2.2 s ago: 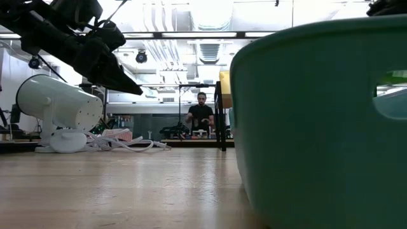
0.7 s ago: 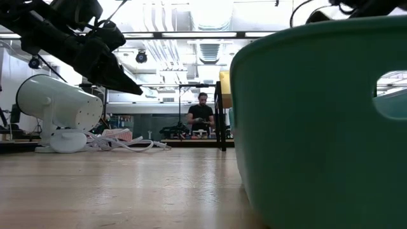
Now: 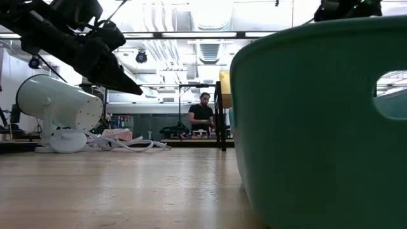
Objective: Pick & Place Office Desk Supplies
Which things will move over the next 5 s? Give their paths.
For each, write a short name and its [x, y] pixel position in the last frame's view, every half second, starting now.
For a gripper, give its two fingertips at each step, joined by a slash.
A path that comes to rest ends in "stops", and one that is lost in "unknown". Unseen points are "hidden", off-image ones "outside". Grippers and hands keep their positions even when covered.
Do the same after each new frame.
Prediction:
robot's right gripper: [306, 83]/[306, 83] [298, 88]/[298, 89] [288, 95]/[288, 95] [292, 92]/[292, 92] [297, 92]/[297, 92] [295, 92]/[295, 93] [292, 91]/[297, 94] [293, 78]/[299, 84] [303, 57]/[309, 64] [299, 56]/[304, 64] [295, 61]/[295, 69]

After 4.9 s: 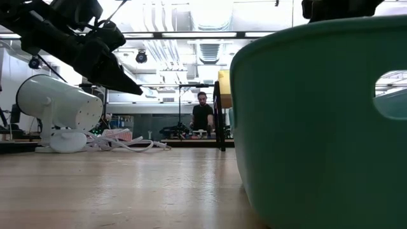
teal plastic bin with handle slots: [353, 124] [353, 124] [353, 124] [353, 124] [353, 124] [361, 123] [368, 122] [371, 102] [368, 54] [366, 18] [366, 23]
robot's right gripper: [295, 61]/[297, 69] [302, 63]/[300, 71] [297, 70]/[286, 77] [356, 13]/[315, 46] outside outside outside outside outside outside outside

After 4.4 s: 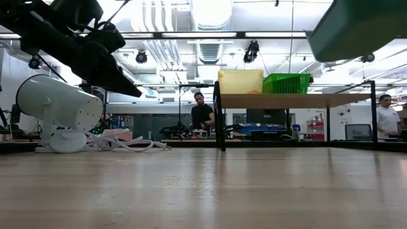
teal plastic bin with handle slots: [366, 17] [366, 22] [367, 27] [347, 31] [328, 35] [307, 41] [294, 44] [293, 41] [299, 47] [313, 57] [325, 68]
robot's right gripper: outside outside [377, 22]/[377, 22] [350, 24]/[350, 24] [334, 34]/[334, 34] [304, 40]/[304, 40] [301, 36]/[301, 36] [295, 29]/[295, 29] [300, 45]/[300, 45] [312, 55]/[312, 55] [324, 67]/[324, 67]

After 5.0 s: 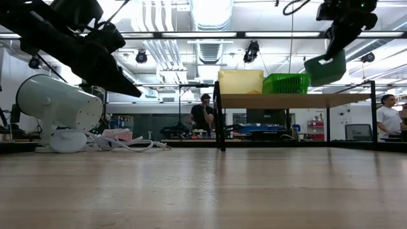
teal plastic bin with handle slots: [325, 68] [325, 74] [325, 79] [326, 84] stops
robot's right gripper: [324, 67]/[324, 67] [325, 79]/[325, 79] [330, 84]/[330, 84] [328, 87]/[328, 87] [327, 87]/[327, 87] [331, 81]/[326, 81] [333, 71]/[329, 71] [323, 39]/[319, 42] [326, 21]/[320, 25] [303, 31]/[300, 33] [271, 38]/[270, 39]

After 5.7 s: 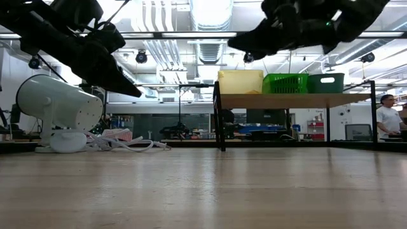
robot's left gripper: [141, 95]/[140, 94] [141, 95]/[140, 93] [141, 95]/[139, 94] [141, 96]/[139, 95] [140, 97]/[138, 96] [140, 97]/[138, 96] [140, 97]/[138, 96] [136, 101]/[133, 101] [115, 124]/[108, 124] [141, 90]/[132, 92] [117, 30]/[105, 26]
robot's right gripper: [230, 52]/[230, 52] [210, 79]/[210, 79] [245, 88]/[245, 88] [279, 95]/[279, 95] [302, 84]/[302, 84] [325, 31]/[325, 31] [330, 43]/[330, 43] [338, 33]/[338, 33] [340, 29]/[340, 29] [342, 29]/[342, 29] [343, 35]/[343, 35]

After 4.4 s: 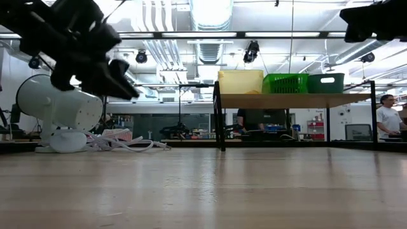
robot's left gripper: [137, 100]/[129, 103] [124, 35]/[113, 32] [103, 38]/[89, 36] [80, 29]/[59, 26] [65, 25]/[39, 23] stops

